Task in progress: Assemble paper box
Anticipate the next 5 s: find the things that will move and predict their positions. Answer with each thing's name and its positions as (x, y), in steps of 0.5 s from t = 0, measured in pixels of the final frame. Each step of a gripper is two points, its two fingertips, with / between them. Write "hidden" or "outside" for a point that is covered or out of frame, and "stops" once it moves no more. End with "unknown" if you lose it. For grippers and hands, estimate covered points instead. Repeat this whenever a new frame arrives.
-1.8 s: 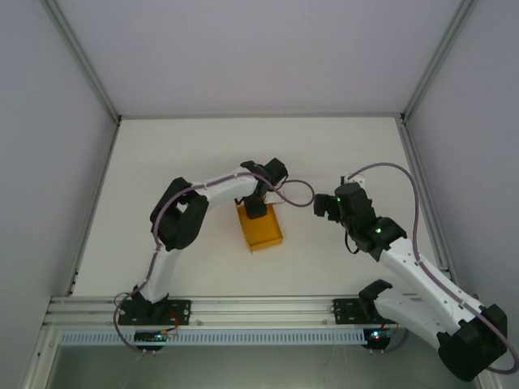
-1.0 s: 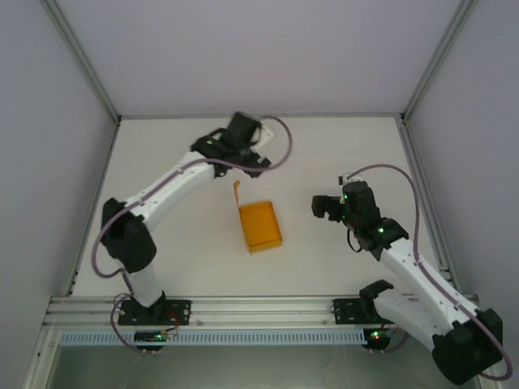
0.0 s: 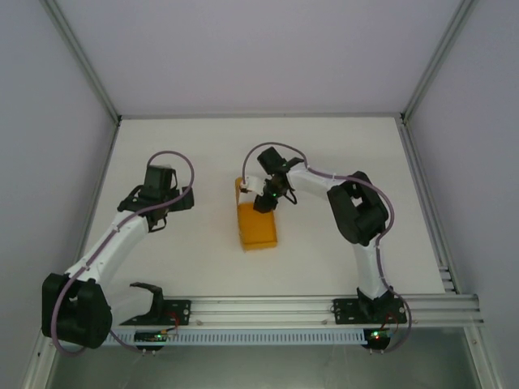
orange paper box: (255, 222) (252, 197) (260, 201) (260, 200) (261, 196) (262, 196) (263, 196) (264, 196) (273, 192) (276, 193) (276, 205)
robot's left gripper: (155, 195)/(185, 191) (154, 194)/(184, 190) (161, 191)/(190, 187) (186, 196)/(212, 195) (205, 208)/(225, 205) (229, 204)/(241, 201) (240, 207)/(246, 206) (242, 205)/(244, 205) (249, 195)/(250, 195) (245, 197)/(251, 197) (230, 196)/(258, 201)
robot's right gripper: (255, 206)/(256, 201) (276, 205)/(280, 203) (277, 219)/(286, 219) (279, 211)/(288, 211) (281, 206)/(282, 206) (280, 207)/(281, 207) (280, 208)/(282, 208) (273, 202)/(286, 201) (283, 190)/(312, 190) (303, 189)/(333, 193) (301, 192)/(331, 195)

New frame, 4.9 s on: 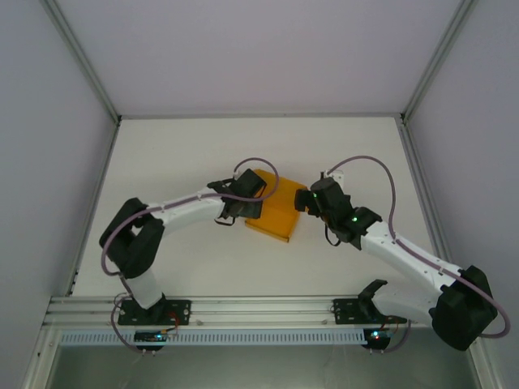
orange paper box: (276, 205) (276, 205) (277, 204) (278, 203) (280, 202) (282, 199) (281, 186) (277, 179) (274, 182) (271, 185) (270, 190)
robot's left gripper: (230, 199)/(256, 204) (225, 191)/(253, 198) (236, 170)/(254, 179) (253, 172)/(262, 178) (256, 176)/(261, 179) (261, 177)/(261, 177) (259, 170)/(259, 170) (256, 167)/(256, 167) (257, 162)/(258, 162) (253, 179)/(254, 179) (237, 180)/(263, 183)
robot's right gripper: (302, 191)/(331, 195) (300, 194)/(328, 190) (301, 192)/(315, 187) (305, 193)/(311, 190) (307, 192)/(310, 190) (309, 189)/(309, 188) (305, 171)/(306, 171) (295, 159)/(296, 159) (294, 160)/(294, 160) (292, 172)/(293, 172) (290, 178)/(291, 179)

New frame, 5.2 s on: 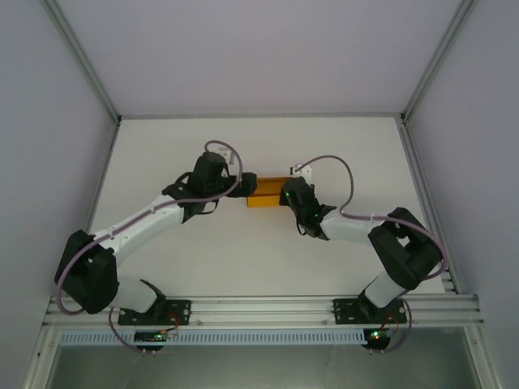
orange paper box: (269, 192) (265, 195) (261, 198) (256, 201) (254, 200) (252, 198) (261, 192) (273, 186) (292, 172) (289, 176) (283, 177)
robot's left gripper: (226, 174)/(252, 175) (230, 180)/(249, 174) (236, 199)/(248, 193) (234, 202)/(243, 197) (233, 199)/(237, 196) (232, 200)/(234, 196) (231, 200)/(235, 195) (222, 177)/(239, 177) (246, 182)/(266, 209) (256, 174)/(274, 200) (261, 172)/(274, 193)
robot's right gripper: (290, 180)/(290, 180) (282, 188)/(284, 188) (277, 200)/(281, 199) (280, 216)/(300, 212) (285, 202)/(311, 200) (265, 180)/(282, 185) (254, 182)/(261, 187) (269, 176)/(276, 180) (302, 160)/(309, 167) (298, 164)/(304, 174) (292, 167)/(298, 177)

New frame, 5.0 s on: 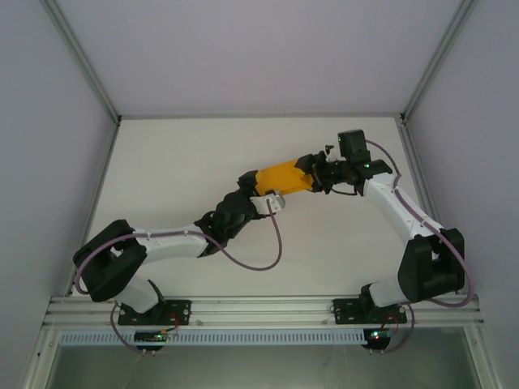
orange paper box: (283, 177) (280, 178) (269, 181) (262, 203) (264, 213) (265, 212) stops
robot's left gripper: (261, 172)/(274, 193) (263, 176)/(271, 189) (253, 180)/(260, 192) (248, 202)/(252, 213) (253, 207)/(255, 218) (254, 206)/(256, 216) (255, 205)/(257, 216) (255, 204)/(258, 214) (256, 201)/(259, 212) (254, 193)/(261, 215) (233, 184)/(249, 206)
robot's right gripper: (292, 167)/(298, 177) (291, 166)/(298, 179) (303, 153)/(319, 168) (309, 174)/(332, 169) (292, 188)/(308, 180) (288, 195)/(295, 191) (288, 192)/(290, 191) (290, 193)/(290, 193) stops

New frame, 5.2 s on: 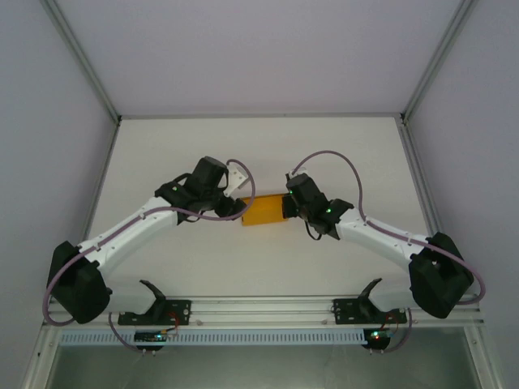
robot's left gripper: (228, 188)/(243, 202) (231, 196)/(242, 204) (237, 195)/(243, 198) (237, 197)/(239, 198) (238, 199)/(239, 199) (240, 200)/(240, 200) (240, 198)/(240, 198) (241, 203)/(241, 203) (241, 203)/(241, 203) (240, 203)/(243, 203) (235, 205)/(248, 210)
robot's right gripper: (287, 195)/(287, 195) (287, 196)/(287, 196) (286, 196)/(286, 196) (286, 197)/(286, 197) (284, 199)/(284, 199) (285, 200)/(285, 200) (285, 199)/(285, 199) (286, 200)/(287, 199) (281, 197)/(298, 193) (280, 190)/(294, 189) (282, 194)/(292, 195)

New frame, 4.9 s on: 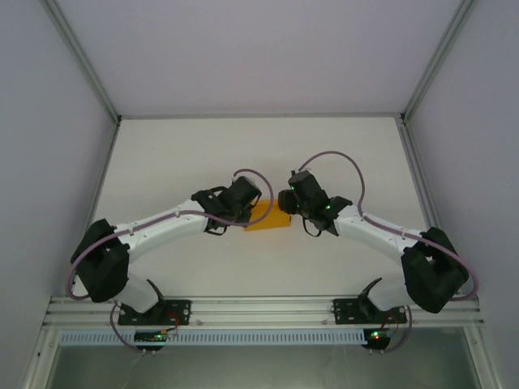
orange paper box: (267, 215) (268, 216) (268, 217) (269, 217) (270, 215) (270, 215) (270, 216) (270, 216) (270, 215) (268, 207) (266, 192)
robot's left gripper: (237, 204)/(246, 207) (230, 202)/(257, 212) (230, 210)/(250, 210) (246, 214)/(250, 214) (246, 212)/(248, 211) (244, 208)/(251, 208) (226, 196)/(251, 199) (194, 181)/(223, 182) (186, 188)/(216, 188) (183, 193)/(212, 193) (180, 195)/(209, 194)
robot's right gripper: (282, 195)/(291, 195) (282, 194)/(289, 194) (281, 195)/(289, 196) (287, 200)/(290, 199) (289, 199)/(290, 199) (288, 198)/(292, 197) (281, 193)/(300, 188) (269, 203)/(281, 177) (271, 223)/(271, 197) (268, 205)/(270, 190) (274, 200)/(278, 184)

